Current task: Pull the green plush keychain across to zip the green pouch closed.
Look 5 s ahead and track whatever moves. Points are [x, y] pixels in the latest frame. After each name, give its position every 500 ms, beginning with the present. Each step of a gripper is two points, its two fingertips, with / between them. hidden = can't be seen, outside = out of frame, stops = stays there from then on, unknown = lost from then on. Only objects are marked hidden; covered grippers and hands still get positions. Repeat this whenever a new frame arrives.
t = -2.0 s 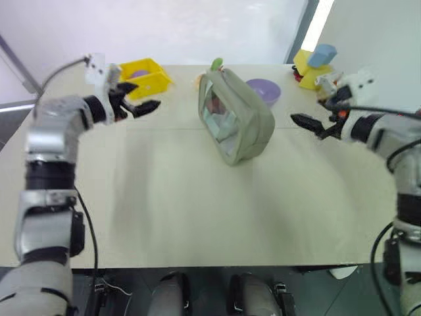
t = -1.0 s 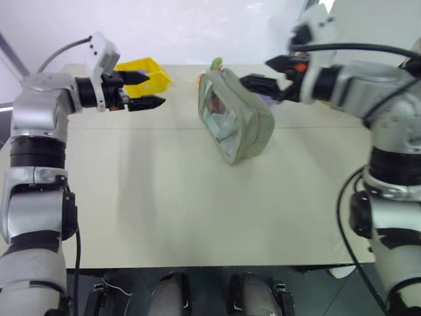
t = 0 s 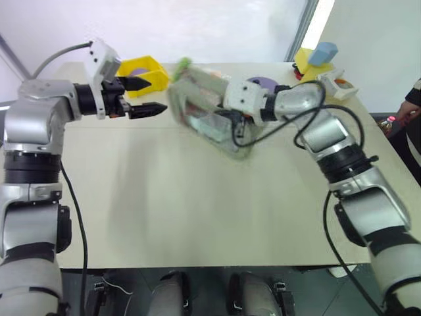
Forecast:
green zippered pouch: [212, 113] [208, 101] [204, 109] [201, 141] [202, 145] stops
green plush keychain: [182, 68] [184, 91] [182, 120] [179, 153] [176, 157] [176, 157] [176, 159] [171, 149] [166, 139] [155, 125] [141, 132]
left gripper: [152, 83]/[168, 107] [148, 78]/[164, 102] [145, 76]/[162, 99] [141, 76]/[159, 100] [140, 78]/[158, 103] [149, 81]/[165, 109] [166, 133]/[178, 161] [161, 131]/[169, 150] [156, 129]/[160, 139] [141, 120]/[143, 123] [122, 120]/[129, 131]
right gripper: [216, 107]/[213, 111] [220, 87]/[215, 94] [219, 96]/[214, 104] [216, 116]/[214, 129] [224, 97]/[226, 122] [239, 127]/[239, 147] [241, 136]/[237, 144] stops

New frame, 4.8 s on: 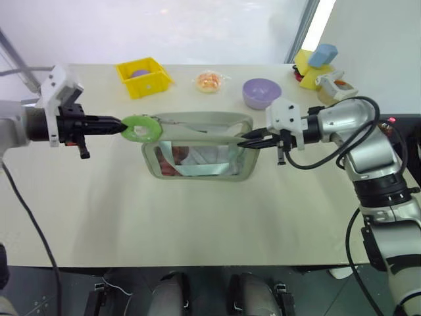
green plush keychain: [141, 129] [140, 136] [140, 134] [138, 126] [148, 121] [152, 120] [150, 123] [153, 120] [157, 120] [170, 120] [219, 114]
left gripper: [127, 126]/[128, 128] [116, 113]/[132, 136] [134, 124]/[145, 149] [135, 124]/[139, 131] [149, 116]/[153, 129] [150, 113]/[156, 134] [146, 136]/[151, 150] [150, 142]/[153, 149] [155, 144]/[156, 147] [158, 147]/[160, 149] [159, 148]/[161, 151]
right gripper: [241, 136]/[237, 144] [240, 137]/[236, 145] [239, 136]/[236, 144] [239, 135]/[235, 143] [239, 134]/[234, 142] [238, 134]/[234, 142] [237, 135]/[233, 143] [223, 101]/[221, 123] [186, 89]/[189, 119] [157, 107]/[160, 135] [211, 105]/[212, 124]

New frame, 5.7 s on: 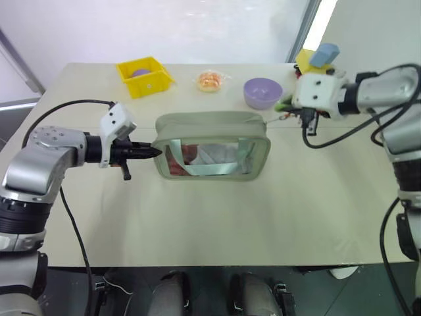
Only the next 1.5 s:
green plush keychain: [288, 105] hidden [287, 115] [293, 105]
right gripper: [286, 101]/[284, 109] [269, 158]/[268, 162] [286, 113]/[284, 117] [292, 104]/[289, 110]

